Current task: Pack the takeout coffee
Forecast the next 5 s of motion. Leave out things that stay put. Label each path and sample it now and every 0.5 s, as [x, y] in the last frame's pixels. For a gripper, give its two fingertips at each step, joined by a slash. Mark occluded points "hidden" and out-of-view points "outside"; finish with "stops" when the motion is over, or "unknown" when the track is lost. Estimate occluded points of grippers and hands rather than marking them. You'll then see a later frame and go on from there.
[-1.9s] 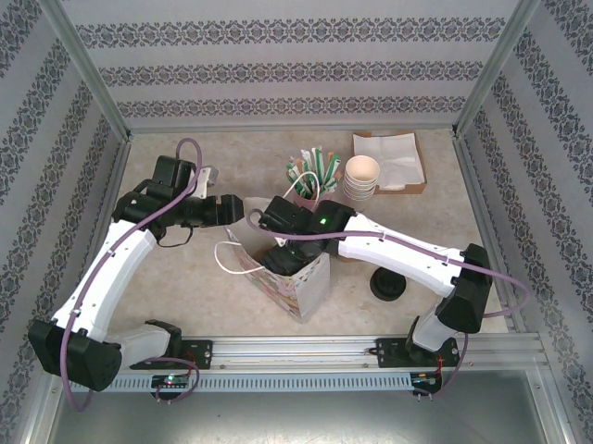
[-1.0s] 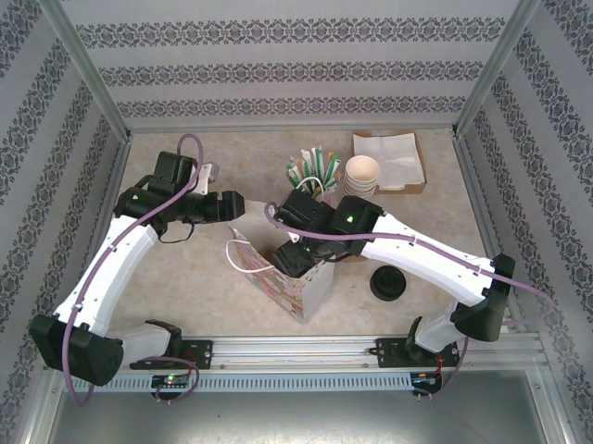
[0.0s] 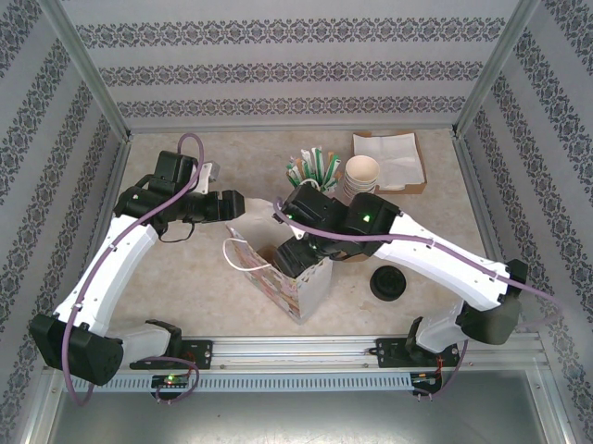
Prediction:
white wrapped straw: [320, 173] [320, 173] [320, 173] [320, 173] [320, 173] [320, 173] [320, 173] [320, 173] [322, 173] [326, 161] [340, 155]
robot's left gripper: [218, 211]/[243, 208] [217, 210]/[242, 207] [217, 209]/[242, 206] [216, 201]/[241, 198] [208, 187]/[235, 183] [202, 192]/[228, 184] stops
robot's right gripper: [284, 261]/[306, 246] [282, 256]/[304, 241] [280, 242]/[303, 226] [334, 186]/[358, 180] [333, 164]/[339, 163] [320, 154]/[326, 153] [317, 150]/[323, 149] [319, 149]/[323, 149] [322, 148]/[322, 148] [331, 129]/[332, 129] [354, 121]/[354, 121]

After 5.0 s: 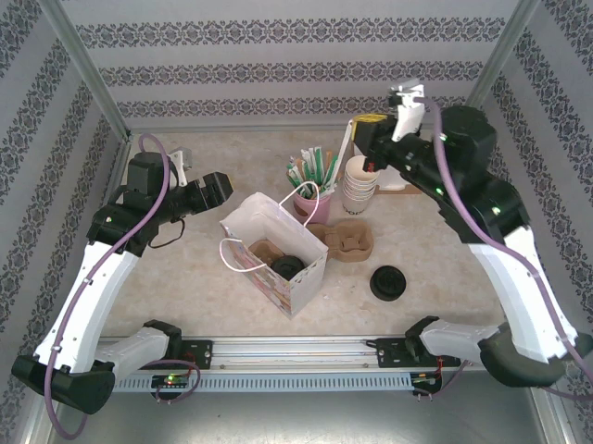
white wrapped straw: [340, 155] [319, 166] [276, 187] [264, 212] [266, 226] [272, 237] [275, 244] stops
robot's left gripper: [203, 194]/[229, 185] [203, 196]/[228, 187] [201, 196]/[227, 187] [201, 198]/[227, 189] [200, 199]/[227, 190] [196, 190]/[225, 184] [201, 186]/[229, 188] [206, 191]/[233, 195] stops
robot's right gripper: [353, 121]/[354, 121] [354, 137]/[355, 136] [300, 157]/[301, 156] [263, 189]/[263, 189] [256, 191]/[267, 183] [332, 135]/[346, 132] [411, 125]/[423, 130] [400, 164]/[411, 175] [400, 166]/[407, 181] [396, 175]/[401, 189] [394, 174]/[398, 186]

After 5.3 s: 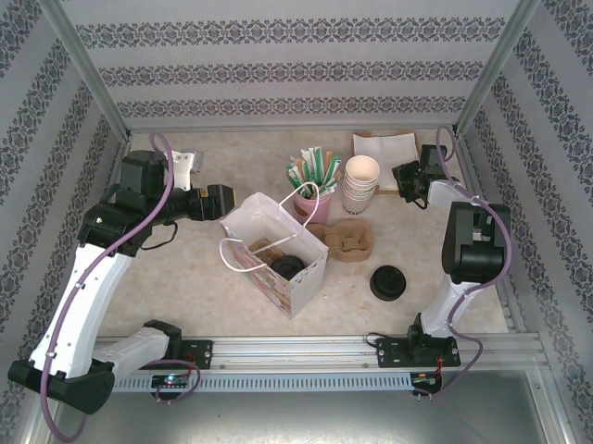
white paper napkin: [388, 162] [388, 162] [387, 161] [386, 161] [387, 161] [395, 160] [410, 143] [400, 134] [307, 177] [291, 204] [280, 216]
robot's left gripper: [207, 194]/[234, 196] [207, 194]/[234, 196] [206, 193]/[233, 195] [205, 193]/[233, 195] [205, 193]/[233, 195] [203, 193]/[231, 195] [204, 190]/[232, 191] [215, 189]/[240, 188] [218, 199]/[243, 198] stops
robot's right gripper: [395, 174]/[398, 184] [396, 170]/[398, 179] [393, 172]/[395, 181] [391, 172]/[393, 182] [391, 178]/[391, 179] [405, 150]/[405, 150] [420, 127]/[421, 127] [397, 126]/[397, 126] [313, 171]/[313, 171] [292, 203]/[292, 203] [280, 226]/[281, 225]

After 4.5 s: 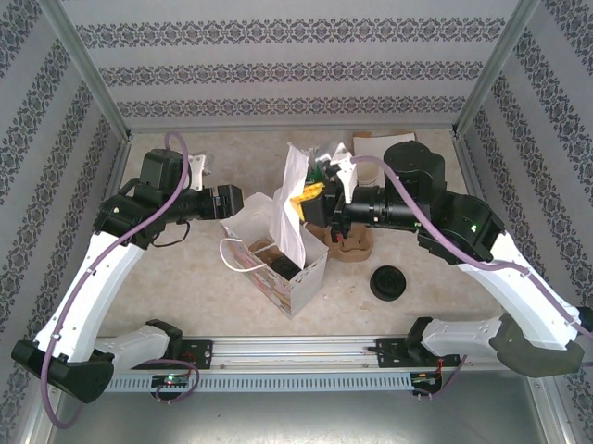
white wrapped straw: [275, 244] [275, 244] [275, 244] [275, 244] [276, 253] stops
white paper napkin: [291, 204] [280, 216] [271, 225] [267, 230] [263, 236] [260, 238] [258, 238] stops
robot's left gripper: [216, 200]/[241, 199] [215, 202]/[240, 200] [212, 203]/[238, 201] [208, 205]/[234, 203] [207, 206]/[233, 203] [206, 206]/[232, 203] [201, 204]/[228, 202] [203, 200]/[231, 198] [190, 162]/[226, 164] [144, 172]/[178, 157] [153, 211]/[185, 200]
robot's right gripper: [292, 202]/[292, 202] [280, 226]/[281, 225] [274, 224]/[274, 223] [257, 224]/[258, 223] [257, 233]/[258, 233] [257, 234]/[258, 231] [254, 232]/[262, 216] [263, 216]/[275, 199] [369, 167]/[413, 159] [446, 189]/[479, 207] [412, 209]/[445, 217]

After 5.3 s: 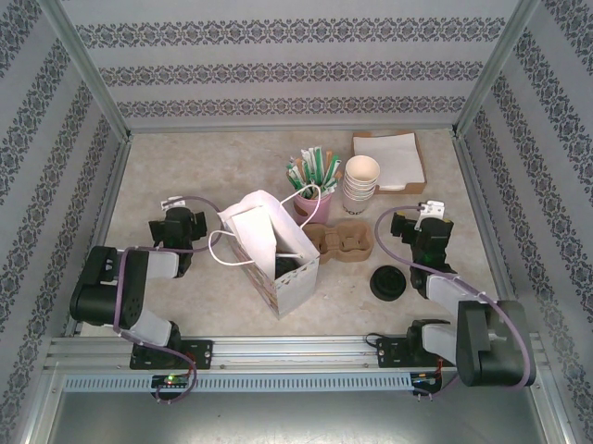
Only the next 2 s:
robot's left gripper: [161, 221]/[193, 215] [171, 212]/[203, 210] stops
robot's right gripper: [403, 213]/[436, 219] [401, 206]/[434, 210] [388, 208]/[420, 211] [389, 200]/[421, 204] [389, 200]/[421, 204]

